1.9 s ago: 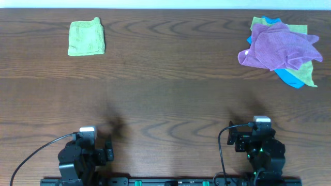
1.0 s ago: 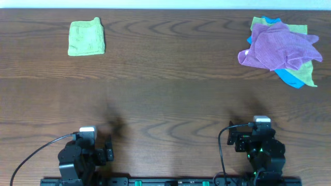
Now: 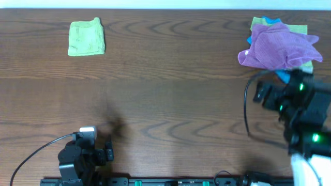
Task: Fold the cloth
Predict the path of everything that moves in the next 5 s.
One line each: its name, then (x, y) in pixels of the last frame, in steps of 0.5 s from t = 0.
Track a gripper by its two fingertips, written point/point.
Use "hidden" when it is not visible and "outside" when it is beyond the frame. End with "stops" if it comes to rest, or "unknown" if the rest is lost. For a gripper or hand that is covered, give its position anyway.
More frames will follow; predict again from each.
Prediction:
purple cloth: (286, 48) (286, 48) (286, 48) (286, 48) (286, 48) (284, 47) (283, 47) (271, 62) (223, 105) (190, 126) (160, 127)
robot's right gripper: (259, 79)/(289, 87) (272, 57)/(299, 70) (285, 48)/(309, 61) (291, 33)/(315, 45) (282, 42)/(299, 55) (289, 48)/(289, 48) (284, 53)/(284, 53) (271, 54)/(271, 54) (226, 87)/(226, 87) (185, 114)/(185, 114) (174, 99)/(175, 99)

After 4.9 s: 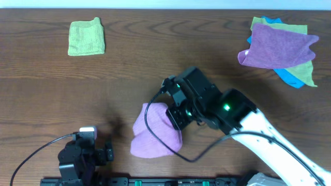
purple cloth: (157, 131) (171, 111) (177, 103) (177, 103) (177, 103) (177, 103) (177, 103) (177, 102) (177, 101) (177, 100) (176, 99)
robot's left gripper: (83, 137)/(109, 137) (85, 137)/(111, 137) (99, 133)/(122, 133) (110, 124)/(127, 115) (125, 131)/(133, 114) (140, 139)/(146, 121) (152, 134)/(159, 117) (163, 128)/(170, 113) (166, 119)/(167, 118) (160, 112)/(160, 112) (159, 111)/(159, 111)
robot's right gripper: (168, 112)/(168, 112) (201, 66)/(229, 60) (207, 84)/(231, 82) (213, 83)/(236, 85) (213, 82)/(236, 84) (211, 81)/(233, 83) (211, 81)/(233, 83) (211, 81)/(233, 83) (210, 79)/(233, 81) (208, 91)/(227, 94) (205, 90)/(221, 94)

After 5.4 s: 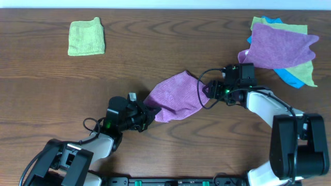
purple cloth: (176, 98) (174, 94) (172, 89) (172, 75) (175, 49) (178, 40) (178, 45) (176, 51) (181, 64) (181, 69) (176, 76)
robot's left gripper: (160, 109)/(160, 108) (159, 108)/(159, 107) (151, 85)/(151, 84) (146, 56)/(146, 56) (150, 26)/(150, 25) (153, 20)/(153, 20) (152, 23)/(152, 22) (159, 33)/(159, 33) (160, 55)/(160, 55) (159, 65)/(159, 65) (151, 91)/(152, 91)
robot's right gripper: (203, 90)/(215, 93) (207, 95)/(207, 95) (208, 82)/(208, 82) (213, 58)/(213, 58) (212, 30)/(212, 30) (219, 20)/(219, 20) (221, 22)/(221, 22) (215, 44)/(215, 44) (216, 58)/(216, 58) (212, 61)/(212, 61) (212, 63)/(212, 63)

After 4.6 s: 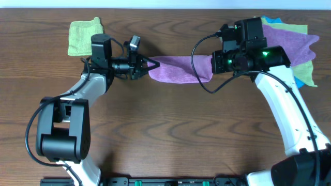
purple cloth: (181, 69) (175, 78) (170, 89) (167, 101) (165, 108) (164, 107) (165, 97) (162, 92) (161, 88) (159, 87) (158, 85)
robot's left gripper: (160, 66)/(160, 66) (150, 91)/(151, 91) (141, 107)/(142, 107) (137, 129)/(138, 129) (135, 133)/(135, 133) (134, 131)/(135, 131) (137, 106)/(138, 106) (134, 93)/(135, 93) (132, 83)/(132, 82) (131, 79)/(131, 79) (129, 81)/(129, 80)
robot's right gripper: (212, 61)/(212, 61) (212, 67)/(212, 67) (204, 92)/(204, 92) (202, 123)/(202, 123) (200, 132)/(200, 132) (200, 125)/(200, 125) (201, 106)/(201, 106) (199, 94)/(199, 94) (197, 82)/(197, 82) (196, 80)/(196, 80) (194, 79)/(194, 79)

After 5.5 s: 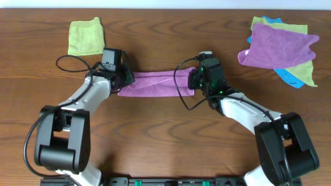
purple cloth: (157, 84) (154, 81) (152, 79) (152, 79) (152, 79) (153, 79) (154, 79) (155, 79) (155, 78) (162, 78) (162, 79)
robot's left gripper: (127, 77)/(127, 77) (122, 71)/(123, 70) (114, 72)/(122, 68) (106, 74)/(126, 66) (122, 72)/(122, 72) (124, 79)/(124, 78) (123, 80)/(123, 80) (122, 81)/(122, 81) (122, 81)/(122, 81) (131, 83)/(131, 83) (138, 85)/(139, 84)
robot's right gripper: (193, 71)/(193, 71) (190, 68)/(190, 68) (186, 71)/(193, 71) (181, 69)/(204, 68) (182, 75)/(203, 82) (173, 79)/(191, 87) (170, 82)/(188, 91) (166, 79)/(180, 85) (174, 80)/(174, 80) (181, 77)/(181, 77) (172, 76)/(172, 76)

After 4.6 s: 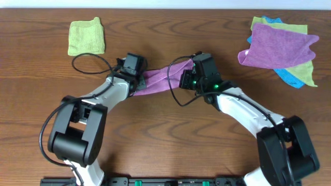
purple cloth: (163, 79) (161, 79) (159, 79) (151, 81) (143, 82) stops
robot's left gripper: (134, 84)/(134, 83) (138, 85)/(139, 84) (137, 85)/(138, 85) (129, 79)/(130, 79) (114, 75)/(115, 75) (96, 74)/(97, 73) (96, 74)/(97, 73) (95, 76)/(97, 75) (88, 87)/(107, 76) (108, 101)/(121, 87) (119, 106)/(129, 91)
robot's right gripper: (182, 76)/(182, 76) (169, 77)/(169, 77) (162, 79)/(162, 79) (158, 81)/(158, 81) (144, 78)/(144, 78) (136, 85)/(136, 85) (125, 89)/(132, 86) (122, 93)/(134, 87) (151, 82)/(176, 73) (203, 109)/(230, 103) (222, 134)/(247, 131)

